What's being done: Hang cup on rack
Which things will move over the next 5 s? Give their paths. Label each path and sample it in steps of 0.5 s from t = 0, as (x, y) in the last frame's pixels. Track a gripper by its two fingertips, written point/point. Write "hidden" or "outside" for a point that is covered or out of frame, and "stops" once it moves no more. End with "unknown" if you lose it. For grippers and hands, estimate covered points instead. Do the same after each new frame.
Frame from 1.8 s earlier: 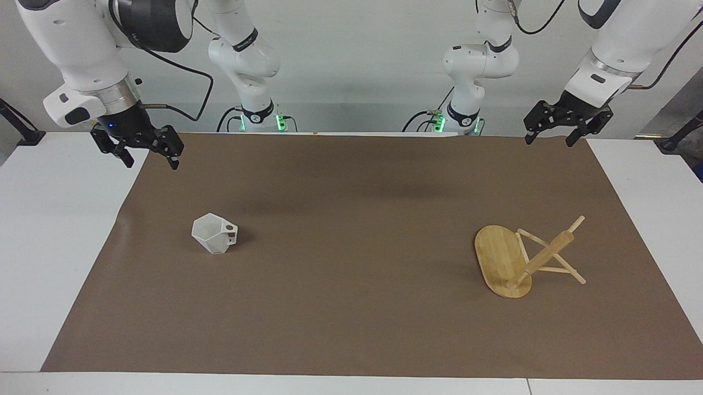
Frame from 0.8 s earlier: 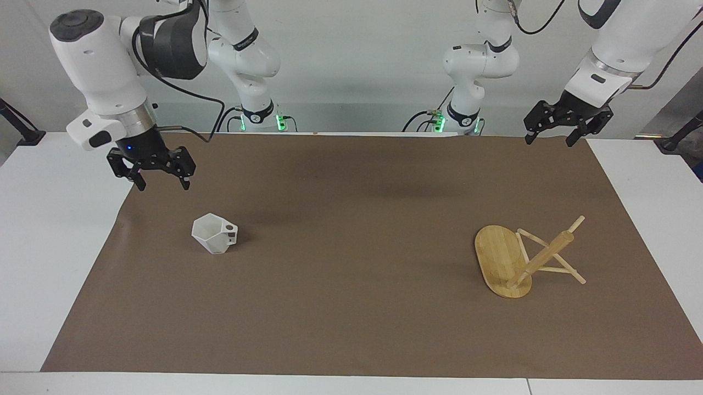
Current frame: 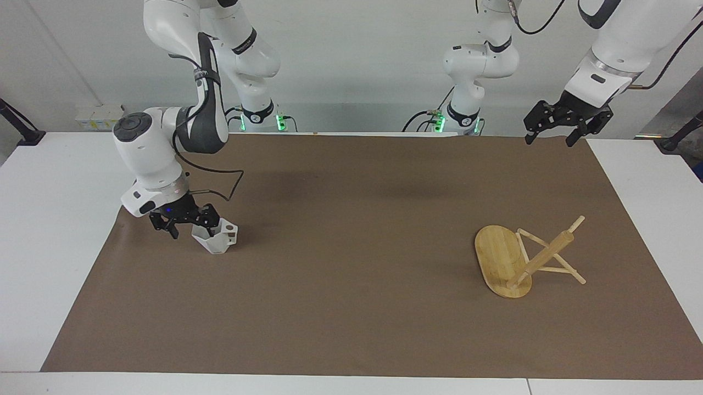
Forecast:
white hexagonal cup: (214, 234) (215, 234) (213, 234) (211, 232) (221, 211) (265, 165) (360, 128) (412, 131) (443, 133) (452, 134) (457, 135)
robot's left gripper: (530, 141)/(569, 142) (531, 141)/(569, 142) (531, 141)/(569, 142) (531, 141)/(569, 142) (531, 141)/(569, 142) (531, 141)/(569, 142) (531, 141)/(569, 142) (530, 141)/(569, 142) (524, 137)/(562, 139) (519, 136)/(557, 153) (507, 128)/(534, 156)
robot's right gripper: (177, 237)/(211, 235) (179, 236)/(211, 235) (183, 236)/(201, 235) (193, 236)/(194, 236) (197, 218)/(198, 218) (243, 172)/(245, 171) (337, 137)/(339, 136) (387, 137)/(388, 136) (422, 141)/(423, 140) (430, 141)/(431, 140) (433, 143)/(434, 142)

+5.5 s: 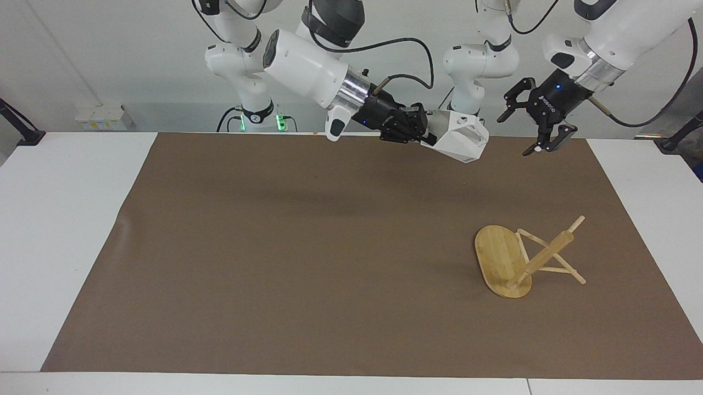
robot's left gripper: (502, 122)/(526, 153) (492, 127)/(514, 159) (483, 128)/(505, 159) (473, 127)/(493, 158) (468, 128)/(486, 158) (470, 135)/(484, 158) (470, 132)/(485, 156) stops

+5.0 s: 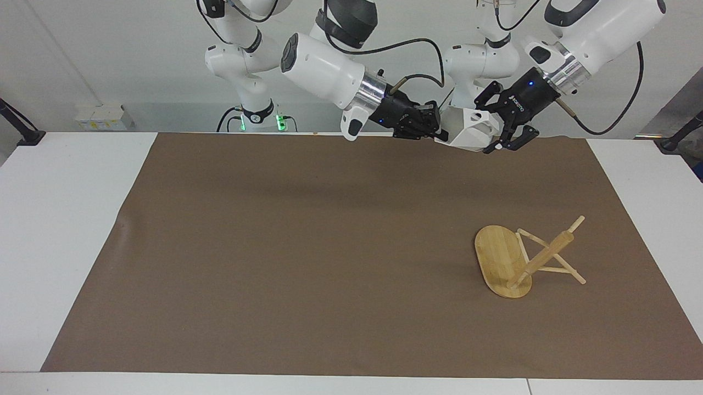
white hexagonal cup: (468, 128) (456, 124) (456, 129) (457, 144) (465, 155) (478, 181) (491, 210) (503, 233) (510, 242) (520, 243) (524, 251)
robot's left gripper: (469, 128)/(486, 152) (454, 120)/(472, 144) (456, 123)/(475, 146) (457, 131)/(481, 150) (456, 139)/(484, 153) (464, 162)/(492, 174) (480, 196)/(507, 206) (485, 217)/(511, 224) (489, 225)/(515, 231) (496, 228)/(521, 230) (503, 227)/(530, 227)
robot's right gripper: (445, 138)/(446, 138) (435, 145)/(453, 136) (414, 156)/(445, 140) (345, 173)/(375, 163) (231, 156)/(268, 155) (170, 163)/(210, 164) (161, 159)/(200, 162) (164, 152)/(203, 155) stops

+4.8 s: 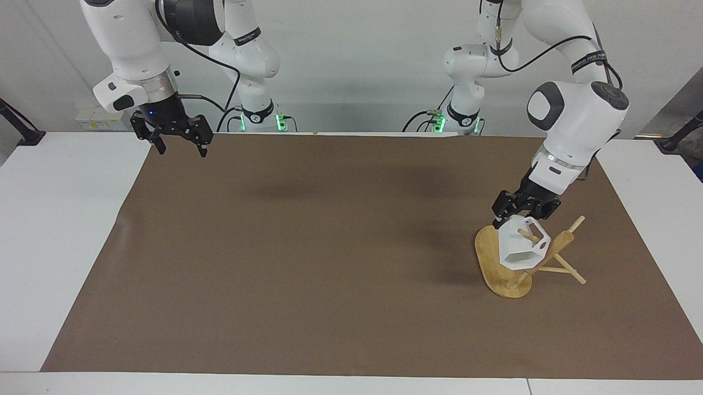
white hexagonal cup: (523, 242) (525, 259) stops
robot's left gripper: (499, 227)/(523, 228) (505, 222)/(538, 222) (521, 184)/(556, 185) (535, 155)/(574, 156) (533, 153)/(572, 156) (530, 150)/(570, 154) (531, 140)/(571, 144) stops

